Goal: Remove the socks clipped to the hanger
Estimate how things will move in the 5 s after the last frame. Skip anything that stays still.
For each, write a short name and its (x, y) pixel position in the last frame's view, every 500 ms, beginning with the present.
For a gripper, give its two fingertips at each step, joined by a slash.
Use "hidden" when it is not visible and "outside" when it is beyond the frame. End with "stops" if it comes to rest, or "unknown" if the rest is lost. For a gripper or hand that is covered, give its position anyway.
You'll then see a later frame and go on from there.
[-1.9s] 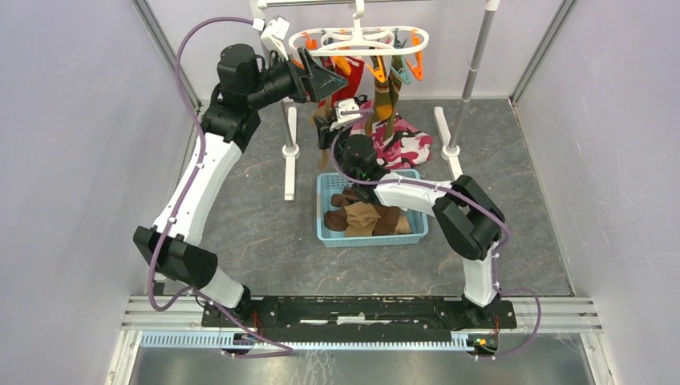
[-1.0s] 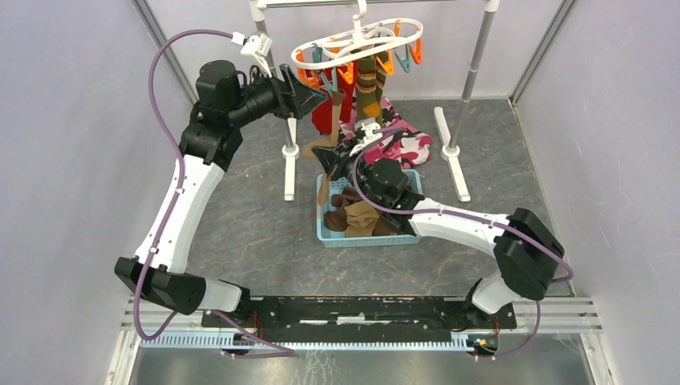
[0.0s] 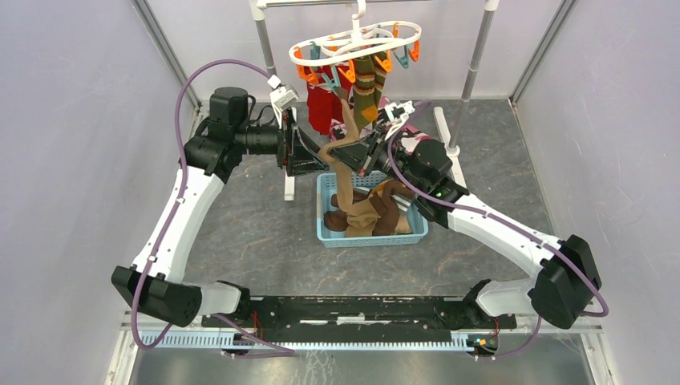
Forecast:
white round clip hanger: (356, 48) (357, 47) (354, 48) (351, 46) (354, 47) (356, 47) (356, 46) (359, 46) (363, 44) (370, 44) (370, 45)
tan sock: (342, 156) (339, 157) (336, 153) (335, 144) (333, 144) (334, 149) (338, 155) (343, 162) (354, 198) (368, 213) (368, 213)
red sock: (320, 103) (320, 103) (318, 101) (318, 98) (325, 94) (324, 97) (321, 101) (322, 103) (338, 101) (345, 102) (345, 104)
olive striped sock: (375, 91) (376, 90) (375, 92) (376, 95) (383, 106) (379, 96) (375, 95) (375, 94) (371, 95) (382, 97) (374, 101)
robot's left gripper: (322, 151)/(329, 166) (323, 163)/(326, 172) (325, 167)/(325, 167) (333, 173)/(333, 173) (332, 175)/(332, 175) (333, 178)/(333, 178) (335, 181)/(335, 181) (336, 180)/(336, 180) (351, 182)/(351, 183) (338, 170)/(349, 188) (308, 118)/(326, 133)
robot's right gripper: (330, 149)/(330, 149) (326, 154)/(326, 154) (320, 153)/(324, 150) (315, 95)/(338, 85) (312, 93)/(335, 82) (306, 84)/(326, 75) (316, 73)/(329, 68) (319, 72)/(325, 69) (326, 71)/(331, 68) (338, 64)/(342, 62) (340, 67)/(345, 65)

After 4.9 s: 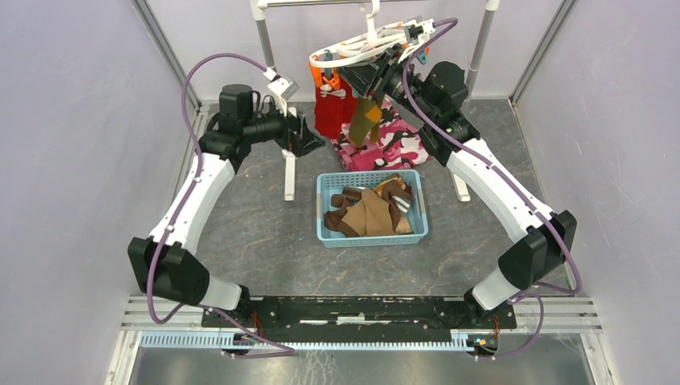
red sock: (331, 107) (330, 115) (333, 116) (336, 123) (343, 131) (348, 127) (372, 130) (391, 125) (396, 124) (374, 130) (354, 134)
red sock: (345, 103) (344, 108) (344, 107) (342, 109) (342, 111) (341, 111) (346, 114) (352, 115) (356, 113) (354, 109) (351, 109)
olive striped sock: (363, 106) (367, 101) (363, 102) (363, 106) (362, 112) (365, 105) (363, 105) (358, 104) (353, 103) (349, 102) (347, 100)
olive striped sock: (374, 102) (374, 97) (373, 97) (373, 99) (371, 103) (369, 97) (364, 100) (357, 99) (352, 98) (348, 96) (346, 95)
robot's left gripper: (306, 127)/(323, 141) (315, 105)/(330, 118) (326, 106)/(326, 106) (324, 114)/(324, 114) (340, 124)/(340, 124) (338, 123)/(343, 125) (318, 119)/(334, 125) (326, 103)/(334, 108) (363, 85)/(370, 89) (370, 92)/(375, 96) (327, 97)/(348, 111)
robot's right gripper: (340, 67)/(344, 65) (341, 72)/(345, 69) (340, 84)/(352, 77) (357, 142)/(375, 132) (328, 158)/(348, 146) (342, 142)/(342, 142) (368, 146)/(368, 146) (401, 137)/(401, 137) (404, 138)/(404, 138) (372, 149)/(372, 149) (355, 149)/(355, 149)

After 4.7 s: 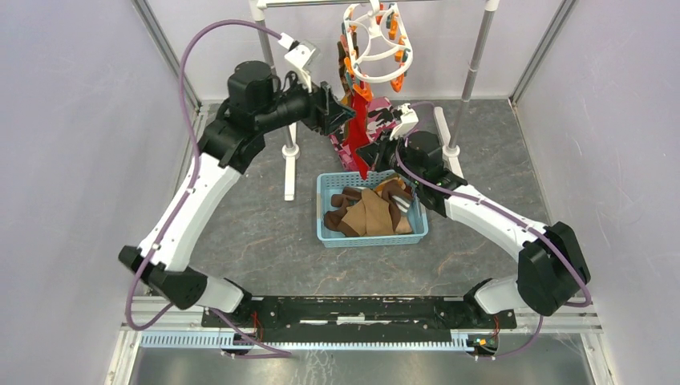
red sock: (359, 133) (350, 135) (348, 138) (346, 139) (346, 139) (344, 139) (351, 173) (373, 210) (363, 203) stops
robot's left gripper: (338, 99)/(355, 111) (333, 100)/(352, 110) (339, 98)/(356, 106) (344, 95)/(358, 99) (345, 74)/(361, 79) (354, 75)/(355, 76) (358, 77)/(359, 78) stops
robot's right gripper: (358, 149)/(358, 149) (348, 153)/(348, 153) (343, 155)/(343, 155) (342, 156)/(342, 156) (340, 157)/(340, 157) (340, 158)/(340, 158) (348, 162)/(348, 162) (362, 206)/(377, 200) (383, 186)/(390, 184) (375, 200)/(379, 200) (356, 161)/(383, 151)

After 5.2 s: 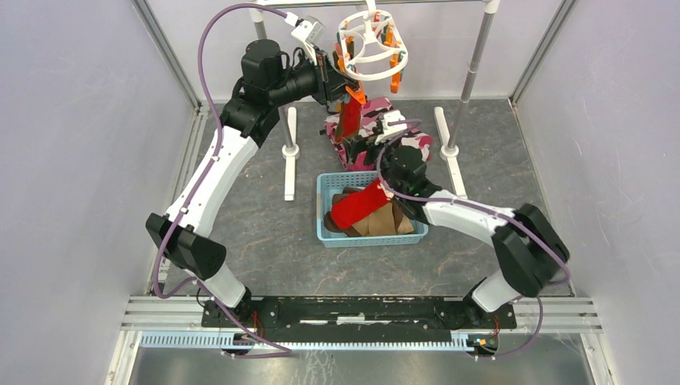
white round clip hanger: (372, 48) (375, 47) (384, 46) (392, 47) (384, 49) (378, 50) (376, 50) (374, 50) stops
red sock: (350, 114) (359, 112) (375, 118) (375, 132) (344, 138) (335, 137) (333, 137) (333, 137) (333, 139) (332, 165) (361, 191)
robot's left gripper: (357, 82)/(358, 82) (352, 78)/(359, 82) (316, 94)/(337, 104) (316, 103)/(333, 111) (325, 95)/(341, 101) (328, 90)/(347, 98) (340, 85)/(357, 94) (344, 77)/(358, 84) (347, 68)/(358, 74) (352, 68)/(355, 70) (355, 68)/(358, 70)
robot's right gripper: (344, 138)/(372, 128) (340, 103)/(344, 102) (364, 114)/(364, 114) (379, 114)/(379, 114) (325, 140)/(325, 140) (318, 137)/(318, 137) (316, 135)/(316, 135) (315, 136)/(315, 136) (315, 138)/(315, 138) (316, 144)/(316, 144) (353, 199)/(362, 195)

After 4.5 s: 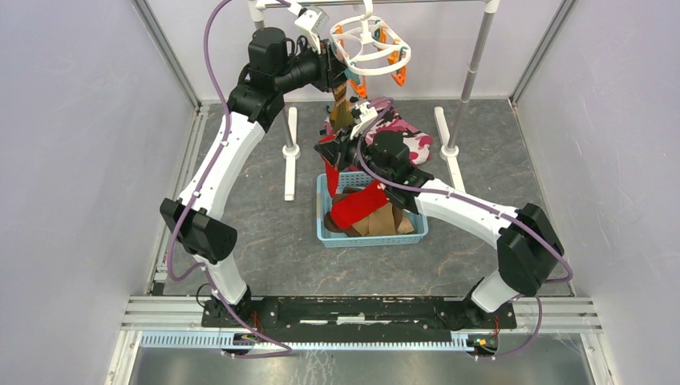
white round clip hanger: (370, 48) (370, 51) (371, 52) (371, 52) (371, 52) (371, 52) (374, 43) (377, 47) (378, 48) (379, 48) (383, 45)
red sock: (331, 167) (363, 193) (382, 208) stops
olive striped sock: (341, 111) (340, 117) (341, 120) (342, 120) (341, 120) (340, 120) (341, 114) (351, 129) (341, 144) (335, 148) (335, 148)
robot's left gripper: (352, 68)/(355, 70) (355, 68)/(358, 71) (353, 66)/(356, 68) (353, 66)/(356, 69) (353, 68)/(357, 70) (353, 69)/(357, 71) (338, 71)/(361, 84) (314, 97)/(338, 109) (325, 97)/(348, 106) (340, 79)/(359, 85) (345, 73)/(354, 75)
robot's right gripper: (316, 145)/(316, 145) (355, 204)/(367, 198) (373, 189)/(388, 183) (378, 217)/(378, 217) (365, 164)/(392, 156) (324, 126)/(351, 115) (341, 108)/(341, 108) (352, 128)/(352, 128) (334, 148)/(334, 148) (331, 146)/(331, 146) (326, 149)/(326, 149)

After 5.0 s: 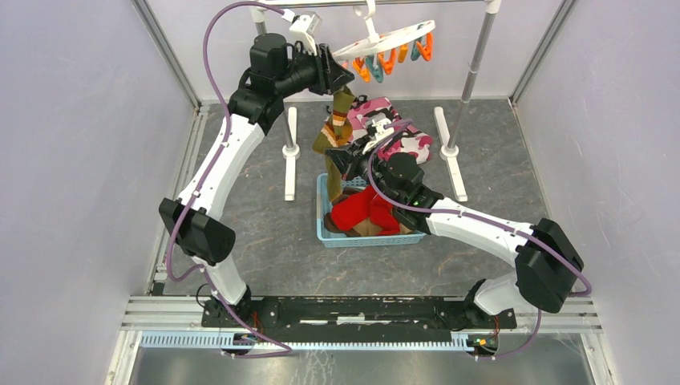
white round clip hanger: (384, 45) (383, 45) (375, 52) (368, 58) (368, 60) (368, 60) (368, 60) (373, 37) (362, 50) (370, 41) (365, 47)
olive striped sock: (335, 148) (346, 182) (359, 207) (365, 215) (366, 218) (374, 219) stops
olive striped sock: (333, 116) (333, 115) (317, 122) (322, 120) (321, 121) (325, 120) (320, 124) (331, 128) (335, 134) (328, 150) (333, 153)
robot's left gripper: (345, 73)/(353, 75) (346, 71)/(349, 72) (340, 63)/(343, 65) (341, 74)/(345, 76) (342, 75)/(345, 77) (342, 75)/(345, 77) (343, 75)/(346, 77) (326, 91)/(350, 105) (309, 104)/(334, 117) (308, 116)/(327, 125) (320, 136)/(329, 144)
robot's right gripper: (326, 149)/(326, 149) (334, 164)/(334, 164) (367, 200)/(368, 200) (371, 189)/(382, 184) (367, 223)/(371, 222) (344, 182)/(367, 170) (319, 133)/(344, 118) (320, 130)/(320, 130) (327, 143)/(327, 143) (323, 155)/(323, 155) (322, 163)/(322, 163)

